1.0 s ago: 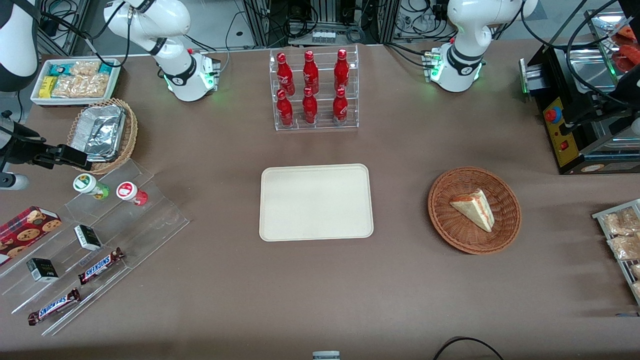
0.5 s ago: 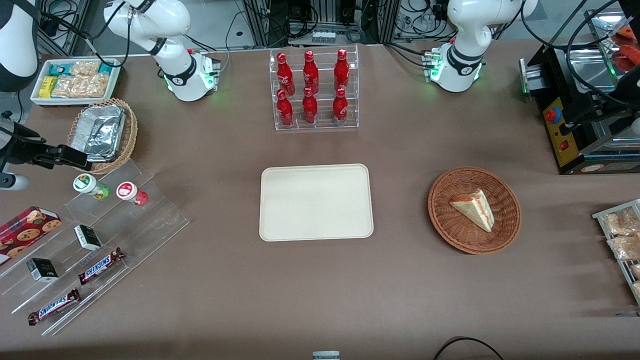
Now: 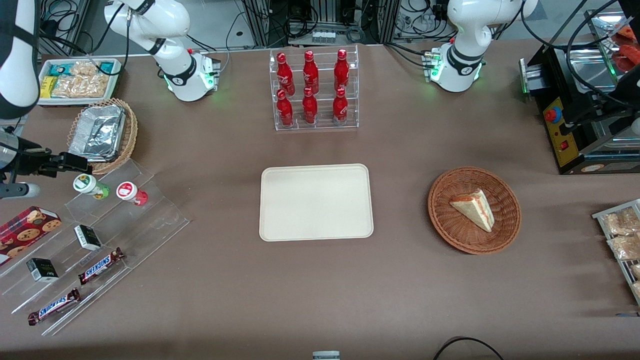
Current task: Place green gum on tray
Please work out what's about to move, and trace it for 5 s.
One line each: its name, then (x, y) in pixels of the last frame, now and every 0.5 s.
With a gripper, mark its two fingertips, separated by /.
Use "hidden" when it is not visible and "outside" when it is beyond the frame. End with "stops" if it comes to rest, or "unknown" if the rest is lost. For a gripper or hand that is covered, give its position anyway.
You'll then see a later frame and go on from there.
green gum bottle with white lid: (91, 186) (91, 186) (91, 186) (91, 186) (91, 186) (91, 186) (91, 186) (90, 186) (76, 182) (127, 180) (195, 176)
gripper: (58, 175)/(91, 172) (56, 196)/(87, 182) (64, 201)/(94, 186) (70, 199)/(98, 184) (72, 197)/(100, 181) (73, 196)/(101, 180) (77, 193)/(97, 182) (78, 191)/(95, 181) (62, 187)/(81, 175) (110, 186)/(129, 175) (179, 176)/(199, 168)

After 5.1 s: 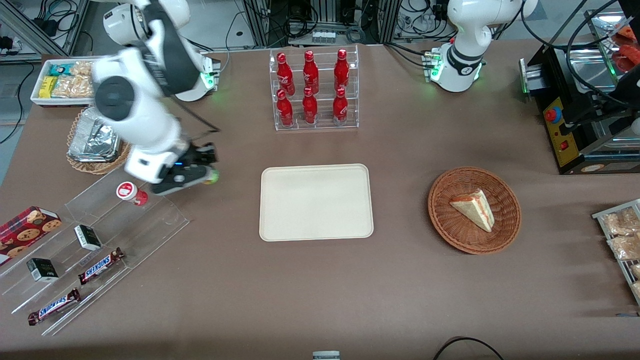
green gum bottle with white lid: (205, 175) hidden hidden hidden hidden hidden (318, 189) stops
gripper: (190, 175)/(210, 168) (257, 181)/(276, 178) (296, 185)/(313, 185) (309, 189)/(325, 189) (310, 188)/(326, 188) (306, 188)/(329, 188) (296, 185)/(324, 186) (252, 166)/(284, 167) (158, 152)/(192, 153) (89, 157)/(122, 159) (60, 158)/(95, 158)

